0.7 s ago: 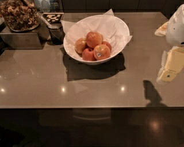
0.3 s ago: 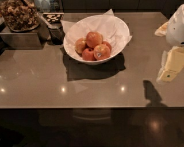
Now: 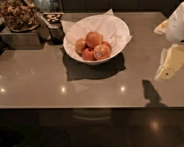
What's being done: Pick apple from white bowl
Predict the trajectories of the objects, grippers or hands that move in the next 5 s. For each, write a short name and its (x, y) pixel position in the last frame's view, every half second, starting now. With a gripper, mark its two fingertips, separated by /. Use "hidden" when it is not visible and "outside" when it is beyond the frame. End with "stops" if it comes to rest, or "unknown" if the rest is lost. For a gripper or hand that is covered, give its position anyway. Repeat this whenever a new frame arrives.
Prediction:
robot gripper: (160, 80)/(156, 78) (148, 58)/(145, 55) (134, 48)/(132, 45) (119, 44)/(117, 41) (110, 41)/(108, 38) (103, 38)/(102, 34) (95, 35)/(95, 32) (89, 35)/(90, 31) (86, 39)/(87, 34) (82, 43)/(84, 36) (80, 45)/(82, 38)

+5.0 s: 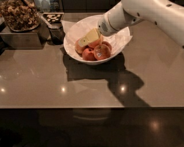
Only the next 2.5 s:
robot gripper: (80, 45)/(82, 38) (82, 44)/(84, 37) (83, 43)/(85, 37) (85, 43)/(85, 38) (86, 42)/(84, 39) (86, 41)/(84, 38)

